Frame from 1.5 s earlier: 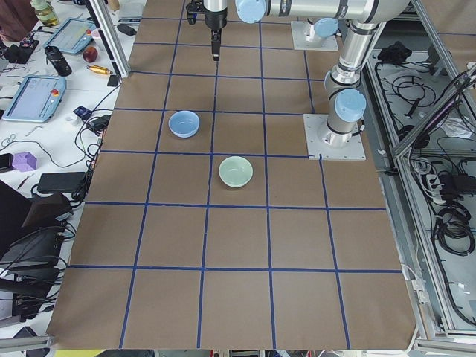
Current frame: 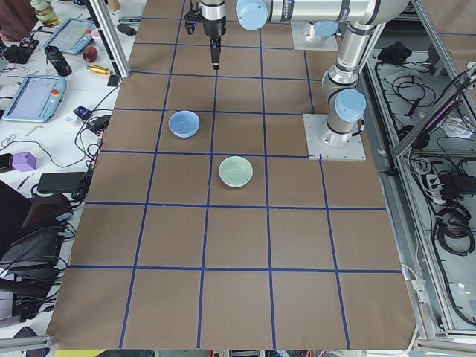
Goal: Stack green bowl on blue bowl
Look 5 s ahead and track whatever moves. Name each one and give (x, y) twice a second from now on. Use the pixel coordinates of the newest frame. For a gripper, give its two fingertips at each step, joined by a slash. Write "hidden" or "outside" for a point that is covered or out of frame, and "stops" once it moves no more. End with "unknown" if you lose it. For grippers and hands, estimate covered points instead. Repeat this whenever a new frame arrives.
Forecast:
green bowl: (236, 172) (236, 172) (236, 172) (236, 172) (235, 169) (234, 165) (232, 161) (217, 141) (197, 118) (187, 118) (184, 117)
black robot gripper: (216, 69)/(216, 65) (220, 113)/(220, 107) (224, 155)/(224, 148) (227, 184)/(227, 177) (228, 189)/(228, 183) (227, 186)/(227, 181) (227, 183)/(227, 180) (212, 160)/(212, 158) (193, 132)/(193, 130) (185, 132)/(185, 130) (183, 131)/(183, 128)

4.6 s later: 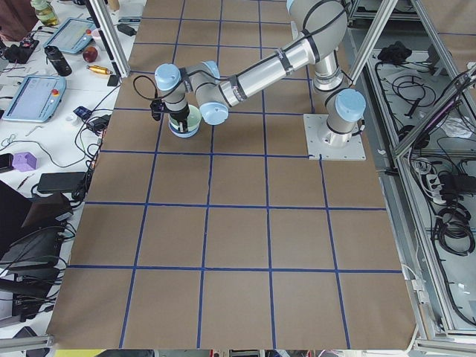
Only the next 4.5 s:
black robot gripper: (184, 132)/(184, 130) (182, 130)/(182, 128) (183, 133)/(183, 130) (184, 135)/(184, 132) (182, 133)/(183, 128) (189, 105)/(190, 100) (208, 75)/(209, 70) (222, 57)/(222, 53) (224, 53)/(225, 49) (224, 53)/(225, 48)

